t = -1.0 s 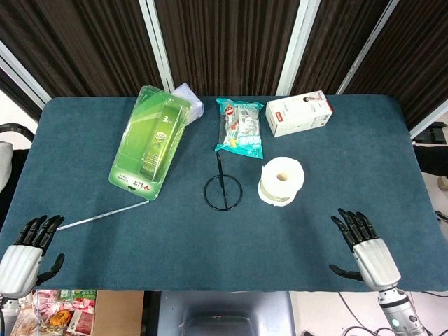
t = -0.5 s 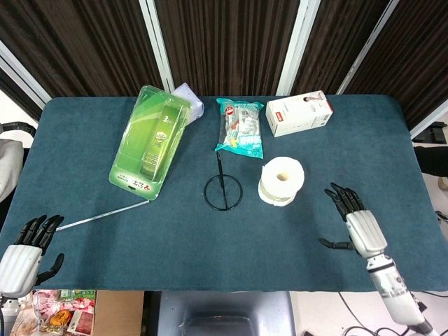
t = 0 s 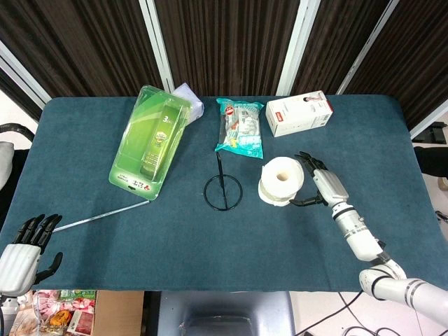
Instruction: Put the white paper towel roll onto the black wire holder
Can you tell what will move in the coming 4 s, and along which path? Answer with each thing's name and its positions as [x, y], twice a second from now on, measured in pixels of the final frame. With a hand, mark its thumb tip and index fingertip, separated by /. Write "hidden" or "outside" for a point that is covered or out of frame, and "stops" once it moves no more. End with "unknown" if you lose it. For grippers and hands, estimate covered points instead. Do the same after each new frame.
white paper towel roll: [281, 181] [281, 181] [285, 168] [280, 143] [242, 142] [221, 150] [222, 155] [222, 176] [222, 186]
right robot hand: [290, 201]/[295, 155] [278, 198]/[283, 155] [284, 182]/[293, 143] [280, 162]/[292, 112] [241, 162]/[249, 109] [218, 170]/[223, 120] [217, 175]/[224, 121] [230, 182]/[234, 124] [285, 228]/[284, 175]

